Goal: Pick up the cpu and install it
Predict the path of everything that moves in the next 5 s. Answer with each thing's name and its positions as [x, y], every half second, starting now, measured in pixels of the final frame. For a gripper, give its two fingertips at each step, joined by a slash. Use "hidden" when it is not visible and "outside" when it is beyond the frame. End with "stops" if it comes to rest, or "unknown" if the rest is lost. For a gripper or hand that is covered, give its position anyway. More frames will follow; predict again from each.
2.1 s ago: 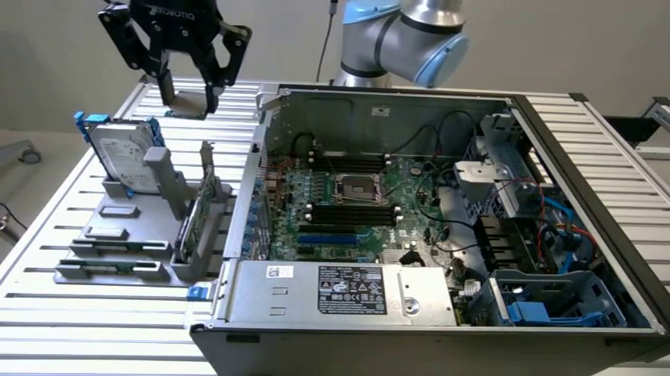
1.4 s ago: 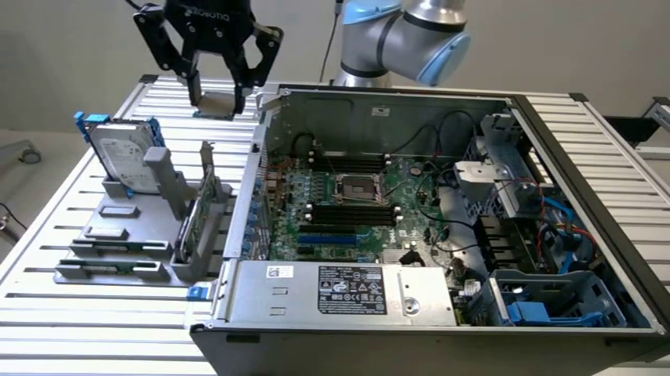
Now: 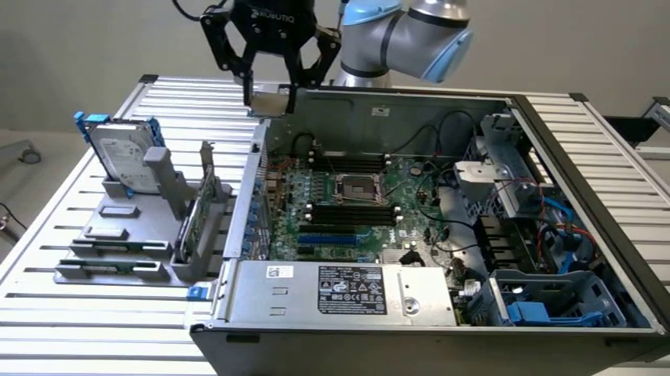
silver CPU chip: [268, 104] [276, 103] [289, 102] [305, 102] [323, 103] [338, 105] [352, 107] [360, 110] [364, 112] [366, 114] [367, 116]
gripper: [289, 107]/[252, 101] [296, 105]/[260, 100] [306, 105]/[272, 99] [323, 105]/[289, 99] [339, 105]/[307, 100] [355, 107]/[323, 102] [367, 109]/[336, 104] [375, 112]/[345, 107] [378, 114]/[348, 109] [381, 115]/[351, 111] [382, 117]/[353, 114]

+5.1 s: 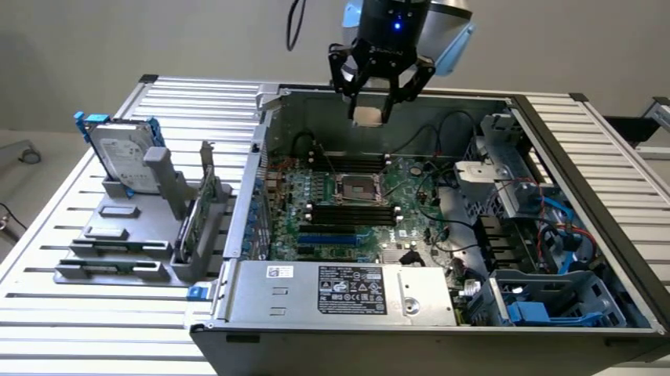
gripper: [382, 118]/[353, 115] [382, 122]/[353, 119] [381, 126]/[353, 123] [381, 128]/[352, 126] stops

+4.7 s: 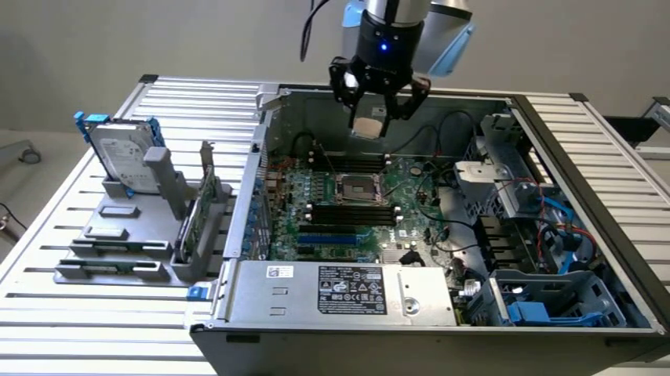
silver CPU chip: [367, 128] [367, 128] [367, 129] [367, 130] [367, 132] [368, 133] [368, 135] [368, 137] [368, 140] [369, 143] [370, 145]
gripper: [382, 131]/[354, 124] [382, 133]/[355, 124] [382, 134]/[356, 124] [382, 136]/[358, 124] [382, 137]/[359, 125] [382, 139]/[360, 126] [382, 141]/[362, 127] [382, 144]/[363, 128] [381, 147]/[365, 130] [381, 150]/[366, 133] [380, 153]/[368, 135]

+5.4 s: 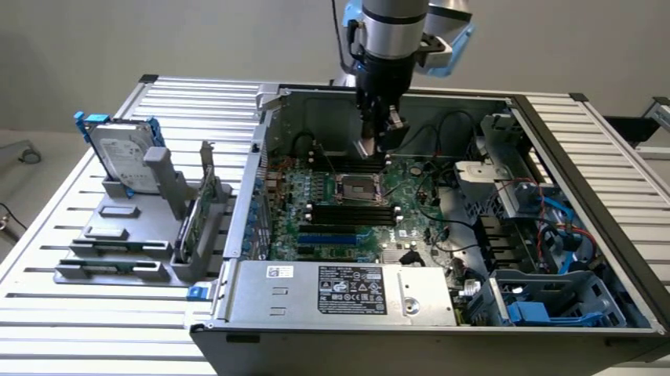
silver CPU chip: [371, 147] [371, 149] [372, 151] [372, 154] [370, 155] [367, 157] [364, 159] [362, 162] [361, 165] [360, 169] [359, 172]
gripper: [379, 155]/[369, 137] [378, 158]/[370, 140] [377, 161]/[372, 143] [376, 163]/[373, 144] [374, 164]/[371, 145] [369, 167]/[367, 148] [366, 170]/[364, 151] [364, 175]/[363, 155] [363, 179]/[363, 160] [361, 183]/[360, 163] [360, 183]/[360, 164]

